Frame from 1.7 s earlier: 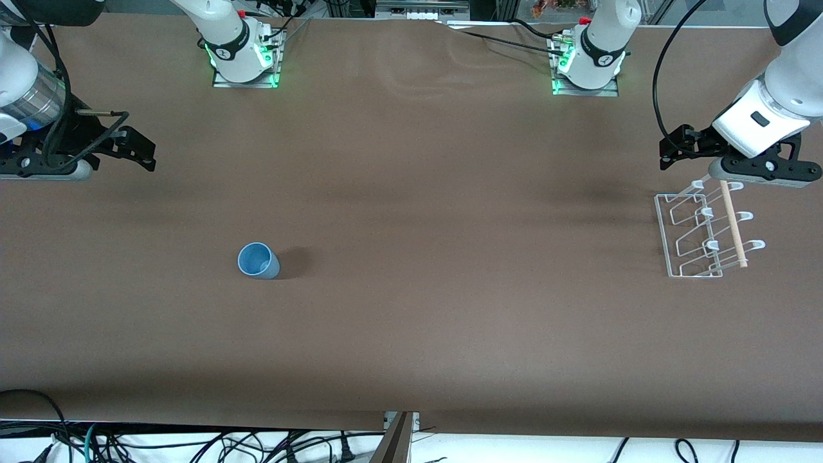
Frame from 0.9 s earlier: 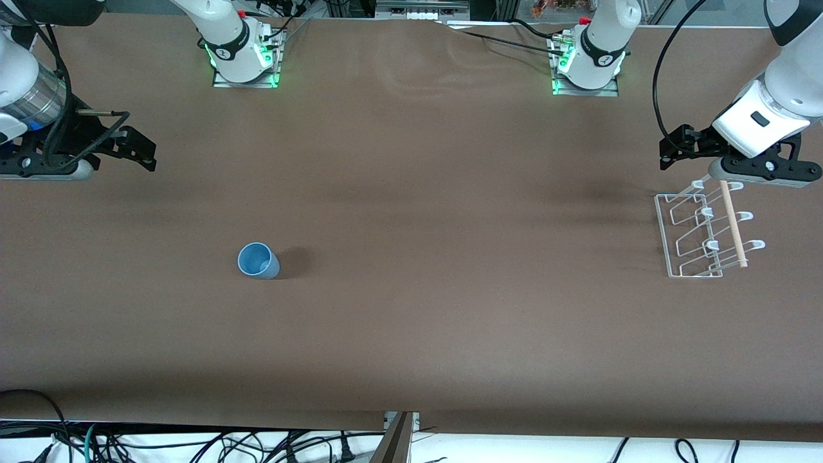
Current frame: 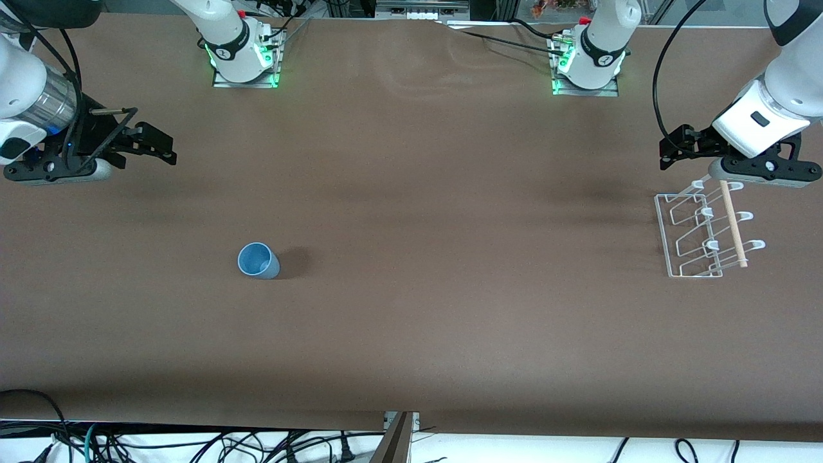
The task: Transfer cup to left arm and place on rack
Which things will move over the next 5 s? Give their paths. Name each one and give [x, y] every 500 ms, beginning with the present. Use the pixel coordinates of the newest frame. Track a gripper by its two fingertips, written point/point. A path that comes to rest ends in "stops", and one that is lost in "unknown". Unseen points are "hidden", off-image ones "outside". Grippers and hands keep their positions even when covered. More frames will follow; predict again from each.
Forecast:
blue plastic cup: [259, 261] [259, 261] [259, 261] [259, 261] [259, 261] [259, 261] [261, 260] [288, 251] [365, 221] [445, 183] [475, 176]
robot's left gripper: [663, 165]/[713, 171] [663, 165]/[713, 171] [663, 165]/[713, 171] [663, 165]/[713, 171] [663, 165]/[713, 171] [663, 165]/[713, 171] [663, 165]/[713, 171] [661, 164]/[711, 170] [630, 156]/[676, 165] [588, 147]/[622, 172] [550, 144]/[568, 185]
robot's right gripper: [126, 164]/[173, 161] [135, 170]/[180, 167] [164, 210]/[205, 207] [204, 251]/[240, 247] [212, 259]/[247, 256] [226, 259]/[252, 257] [243, 258]/[245, 258] [260, 256]/[262, 256] [349, 217]/[350, 218] [428, 178]/[429, 179] [468, 163]/[470, 164]

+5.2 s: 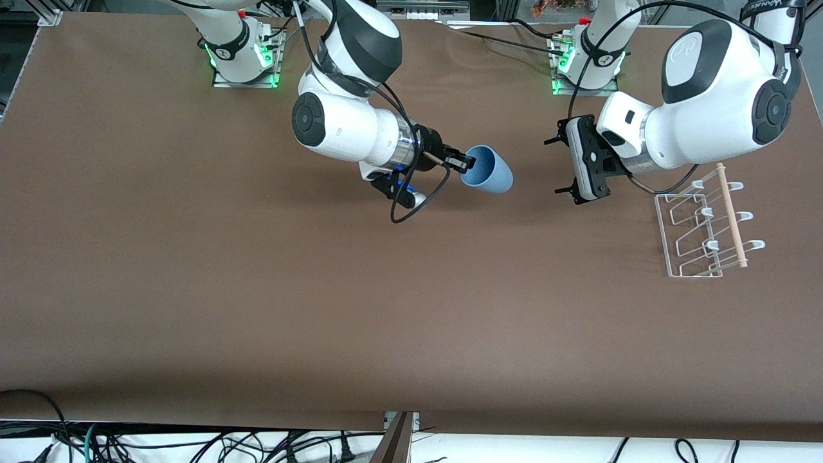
blue plastic cup: [487, 170] [490, 170] [490, 170] [490, 170] [490, 170] [519, 175] [551, 181] [577, 185] hidden hidden [723, 164]
robot's left gripper: [546, 144]/[556, 188] [512, 146]/[514, 190] [493, 151]/[492, 194] [486, 163]/[484, 195] [487, 164]/[485, 196] [491, 163]/[489, 195] [533, 162]/[533, 195] [599, 171]/[604, 202] [684, 167]/[693, 198] [728, 156]/[746, 183] [722, 144]/[740, 169]
robot's right gripper: [470, 162]/[472, 163] [472, 162]/[474, 163] [473, 162]/[475, 163] [474, 163]/[476, 163] [466, 166]/[476, 171] [366, 182]/[395, 204] [213, 204]/[240, 220] [144, 212]/[173, 229] [123, 194]/[161, 205] [99, 157]/[143, 162] [105, 156]/[149, 160]

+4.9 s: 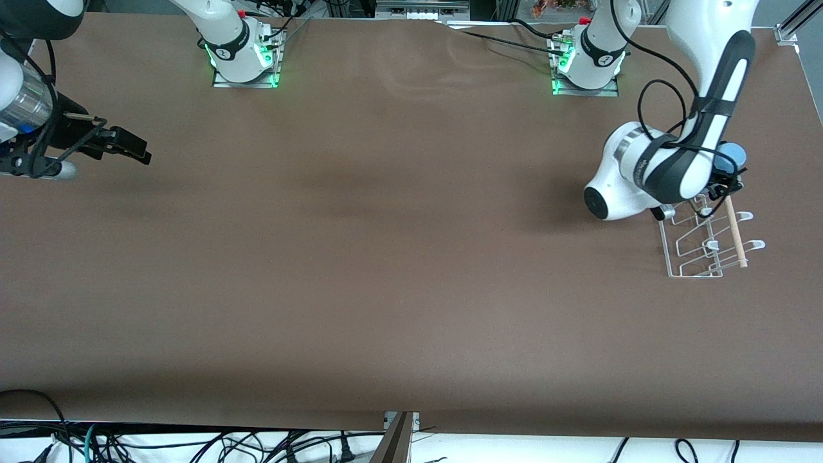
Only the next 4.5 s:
blue plastic cup: [724, 163] [714, 166] [705, 168] [702, 175] [683, 195] [682, 197] hidden [682, 197] stops
robot's left gripper: [725, 145]/[744, 170] [715, 146]/[732, 169] [714, 154]/[729, 177] [713, 162]/[727, 185] [711, 160]/[729, 191] [703, 159]/[734, 185] [670, 165]/[714, 179] [663, 183]/[711, 191] [684, 191]/[734, 196] [653, 187]/[701, 190]
robot's right gripper: [103, 156]/[147, 160] [136, 153]/[185, 152] [121, 152]/[170, 152] [120, 153]/[168, 153] [107, 162]/[156, 161] stops

